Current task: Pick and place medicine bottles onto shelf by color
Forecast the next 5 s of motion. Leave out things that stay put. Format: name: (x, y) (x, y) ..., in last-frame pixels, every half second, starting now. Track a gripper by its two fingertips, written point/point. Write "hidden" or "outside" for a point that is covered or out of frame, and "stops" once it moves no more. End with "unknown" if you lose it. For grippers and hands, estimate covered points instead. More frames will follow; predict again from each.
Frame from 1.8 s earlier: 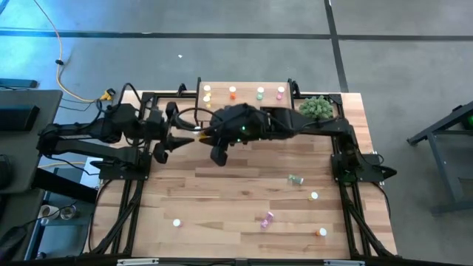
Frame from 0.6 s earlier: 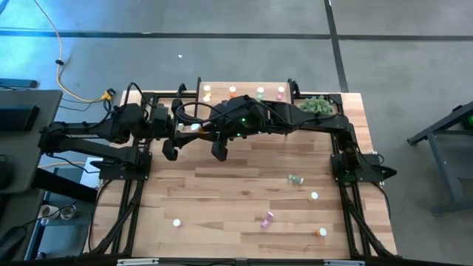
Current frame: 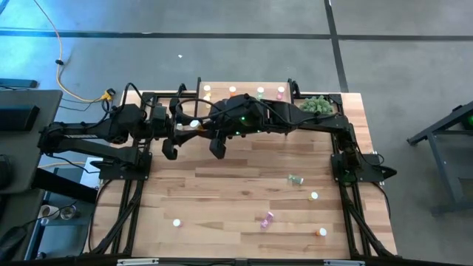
robot's right gripper: (198, 134)/(199, 130) (198, 134)/(199, 129) (198, 138)/(202, 128) (203, 140)/(206, 130) (203, 137)/(205, 131) (203, 136)/(205, 132) (202, 136)/(203, 131) (201, 135)/(203, 131) (201, 135)/(203, 128) (211, 136)/(214, 127) (222, 111)/(225, 103)

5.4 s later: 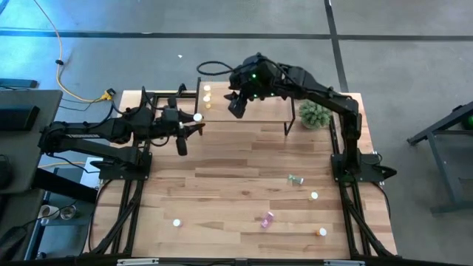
robot's left gripper: (204, 118)/(205, 123) (204, 117)/(205, 122) (203, 119)/(205, 124) (202, 123)/(203, 127) (200, 122)/(202, 127) (201, 125)/(202, 130) stops
robot's right gripper: (224, 97)/(228, 90) (215, 87)/(216, 78) (213, 88)/(213, 76) (205, 105)/(205, 93) (199, 125)/(197, 113) (194, 128)/(193, 117) (194, 133)/(194, 121) (195, 131)/(194, 123) (195, 131)/(195, 125) (195, 129)/(196, 124) (203, 119)/(204, 113)

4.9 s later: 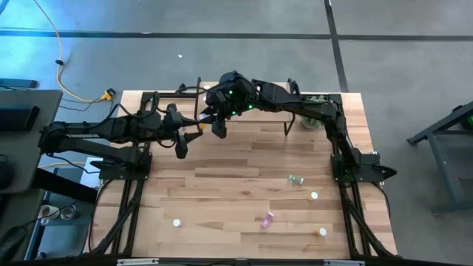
orange medicine bottle with white cap: (203, 122) (221, 106) (226, 104) (231, 103) (235, 102) (234, 101) (233, 101) (232, 102) stops
robot's left gripper: (200, 124)/(203, 133) (199, 118)/(203, 128) (197, 112)/(201, 121) (195, 105)/(200, 113) (194, 102)/(199, 110) (192, 98)/(198, 106) stops
robot's right gripper: (200, 121)/(201, 116) (218, 106)/(220, 100) (226, 115)/(228, 110) (230, 102)/(232, 98) (231, 102)/(233, 98) (230, 97)/(232, 92) (230, 103)/(233, 98) (229, 101)/(232, 96) (228, 104)/(230, 99) stops

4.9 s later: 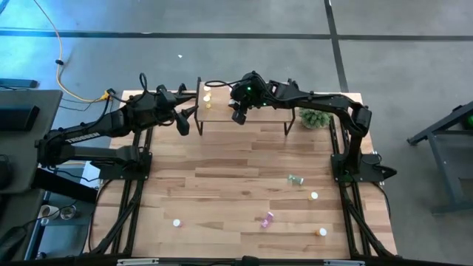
robot's left gripper: (193, 98)/(198, 106) (193, 98)/(198, 106) (193, 98)/(198, 106) (193, 98)/(198, 106) (186, 98)/(191, 107) (172, 112)/(178, 118) (181, 127)/(187, 133) (176, 131)/(182, 136) (175, 128)/(182, 132) (176, 131)/(183, 134) (179, 130)/(186, 134)
robot's right gripper: (228, 105)/(230, 100) (229, 105)/(231, 98) (228, 105)/(231, 99) (227, 106)/(230, 99) (224, 102)/(227, 95) (223, 101)/(226, 94) (224, 99)/(227, 91) (225, 96)/(228, 89) stops

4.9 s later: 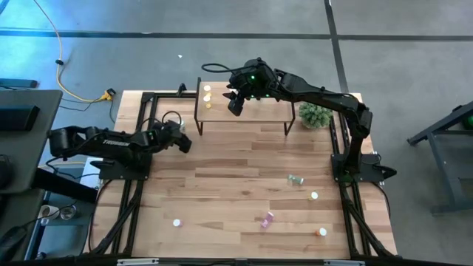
green medicine bottle with white cap: (181, 126) (181, 126) (181, 126) hidden hidden hidden hidden hidden (168, 99) (178, 112) (189, 134)
robot's left gripper: (178, 131)/(185, 135) (179, 128)/(186, 132) (180, 123)/(187, 127) (181, 123)/(186, 126) (182, 124)/(186, 126) (184, 120)/(187, 122) (179, 114)/(182, 116) (172, 103)/(176, 105) (171, 97)/(175, 100) (185, 111)/(187, 115) (196, 137)/(196, 142)
robot's right gripper: (223, 94)/(226, 87) (224, 93)/(227, 86) (224, 93)/(227, 86) (224, 93)/(227, 86) (225, 93)/(229, 86) (226, 93)/(229, 87) (226, 94)/(229, 87) (226, 94)/(229, 87) (225, 93)/(229, 87) (219, 102)/(221, 95) (207, 117)/(208, 108)

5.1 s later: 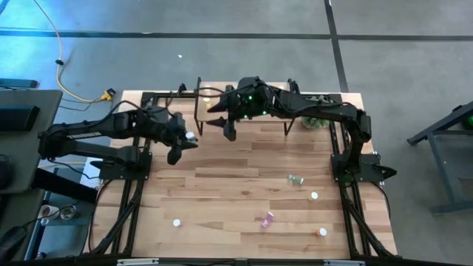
green medicine bottle with white cap: (191, 139) (194, 154) (197, 163) (200, 163) (202, 161) (203, 160) (207, 156) (210, 152) (228, 129) (253, 98) (264, 95)
robot's left gripper: (197, 142)/(198, 146) (199, 158)/(198, 163) (200, 167)/(199, 171) (204, 165)/(204, 170) (208, 164)/(208, 169) (208, 164)/(208, 168) (208, 163)/(208, 169) (208, 153)/(207, 165) (206, 140)/(207, 153) (206, 131)/(208, 143) (206, 124)/(209, 136)
robot's right gripper: (206, 123)/(207, 113) (205, 150)/(206, 140) (202, 163)/(205, 152) (199, 165)/(201, 155) (198, 164)/(201, 155) (199, 163)/(200, 157) (199, 163)/(200, 157) (204, 156)/(206, 151) (221, 132)/(223, 126) (250, 94)/(253, 89) (257, 100)/(260, 95)

